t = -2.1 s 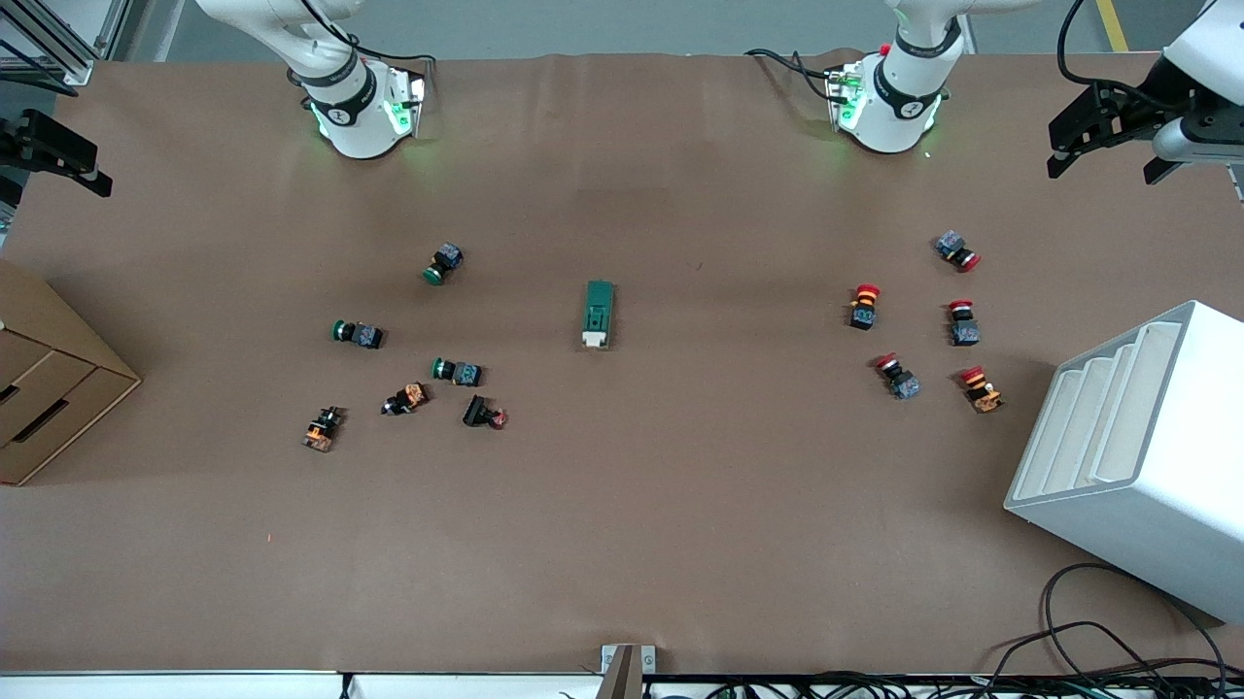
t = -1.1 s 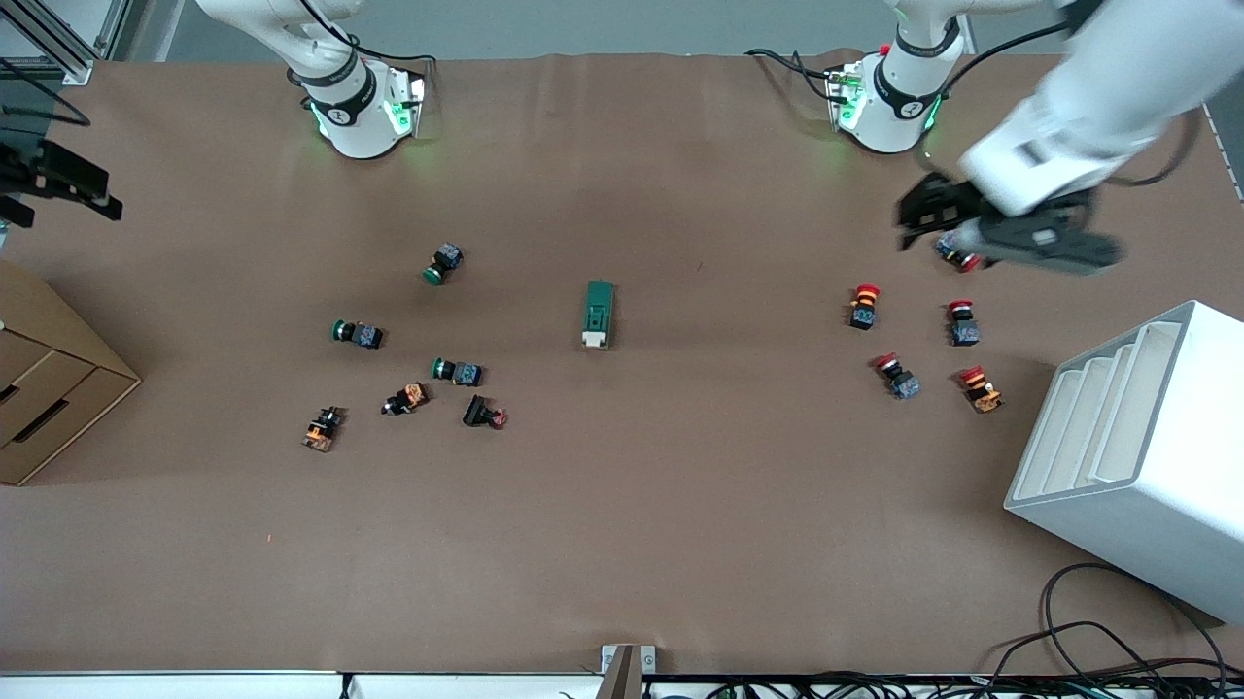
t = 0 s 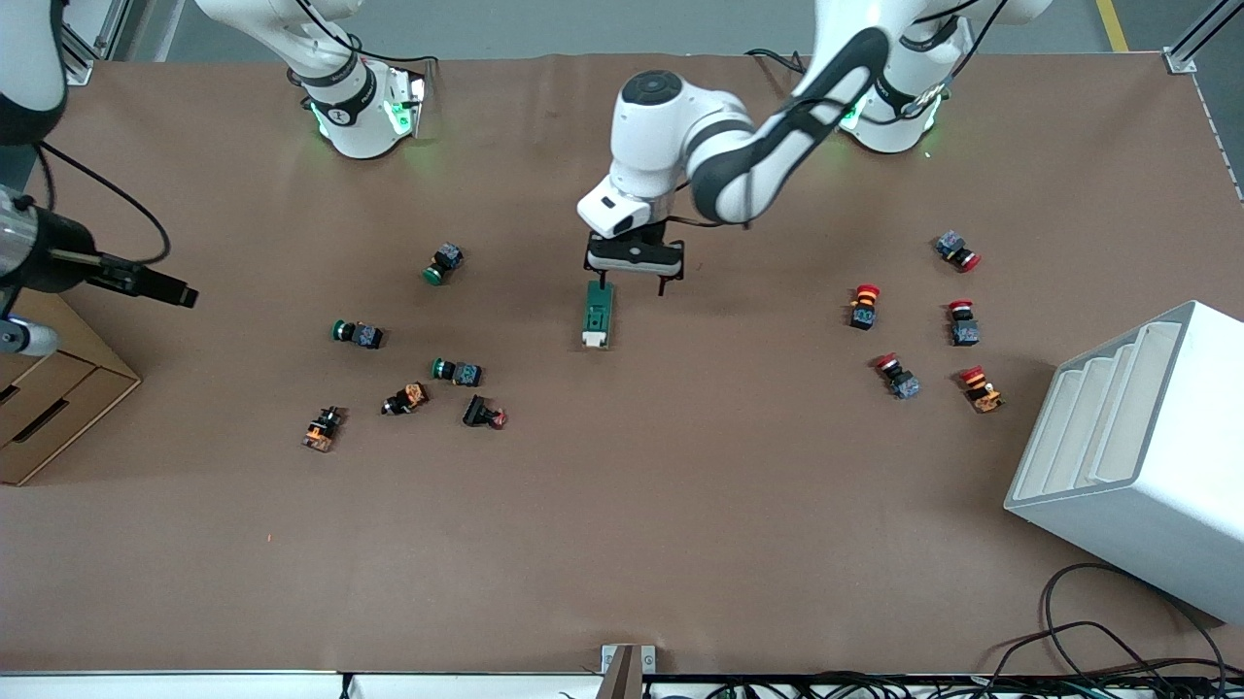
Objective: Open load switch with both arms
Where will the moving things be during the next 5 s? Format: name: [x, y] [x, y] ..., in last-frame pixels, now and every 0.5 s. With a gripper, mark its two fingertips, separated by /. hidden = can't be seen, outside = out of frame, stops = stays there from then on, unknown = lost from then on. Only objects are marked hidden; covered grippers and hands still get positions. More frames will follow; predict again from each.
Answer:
robot's left gripper: [603, 286]/[656, 292] [579, 275]/[628, 280] stops
robot's right gripper: [131, 280]/[195, 300] [302, 296]/[340, 348] [443, 325]/[461, 382] [531, 343]/[540, 397] [568, 318]/[577, 370] [586, 303]/[596, 352] [589, 289]/[599, 337] [583, 280]/[594, 328] [581, 265]/[593, 313] [585, 259]/[597, 307] [590, 245]/[603, 293]

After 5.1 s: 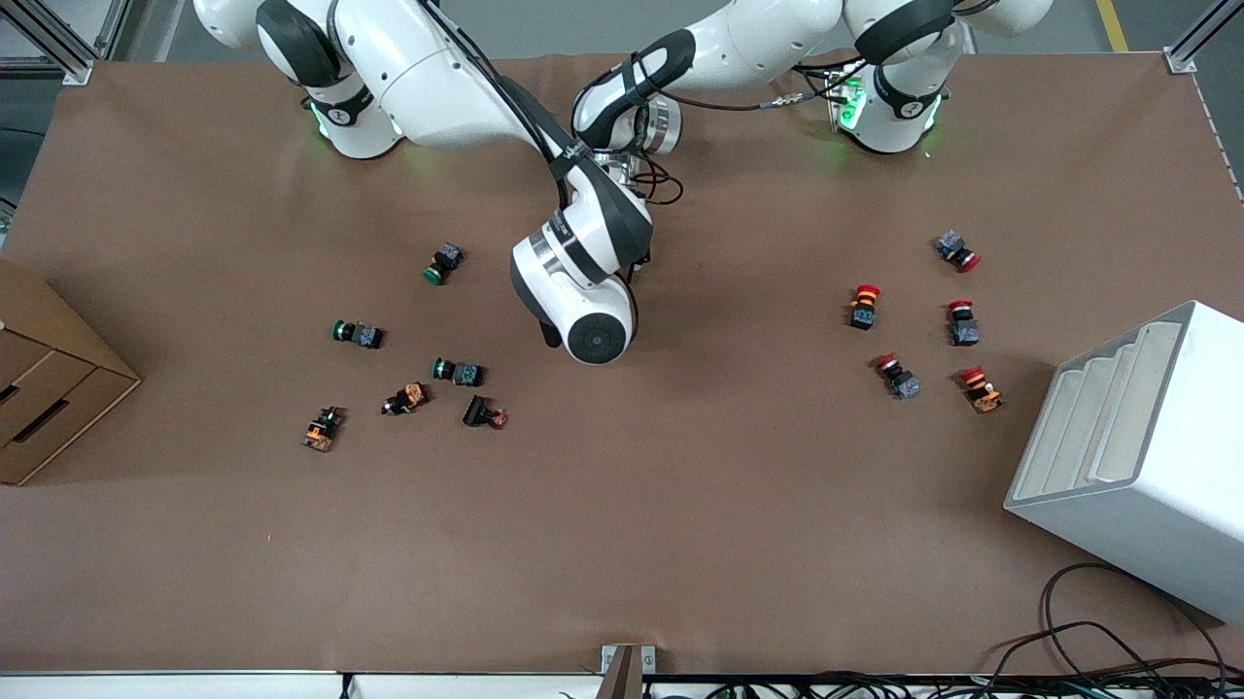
robot's left gripper: [581, 280]/[627, 285] [582, 280]/[628, 286] [582, 280]/[628, 286] [582, 280]/[628, 286] [582, 285]/[628, 290] [587, 299]/[634, 299] [585, 299]/[633, 298] [579, 293]/[629, 289] [580, 326]/[636, 315] [675, 389]/[741, 374] [823, 387]/[899, 378]
robot's right gripper: [591, 243]/[604, 291] [591, 240]/[605, 288] [588, 241]/[602, 288] [589, 242]/[602, 289] [590, 242]/[603, 289] [564, 263]/[582, 310] [469, 291]/[509, 336] [311, 320]/[370, 352] [114, 334]/[186, 342] [30, 298]/[107, 305] [19, 290]/[98, 297]

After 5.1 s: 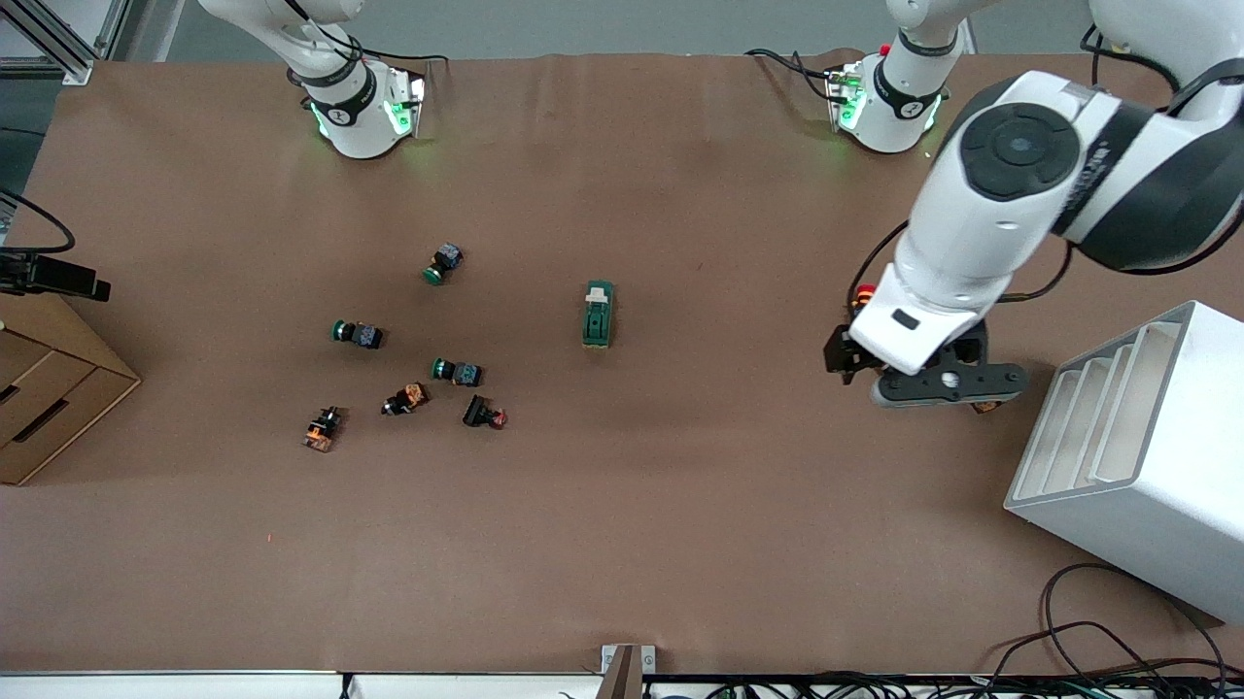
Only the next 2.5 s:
robot's left gripper: [847, 378]/[925, 372] [980, 340]/[1067, 336] [1048, 277]/[1138, 276] [1031, 203]/[1118, 204] [1022, 192]/[1107, 195] [1038, 209]/[1125, 211]
robot's right gripper: [27, 288]/[105, 293] [19, 257]/[99, 261] [6, 215]/[87, 219] [2, 209]/[86, 212] [10, 185]/[94, 187] [12, 181]/[96, 183]

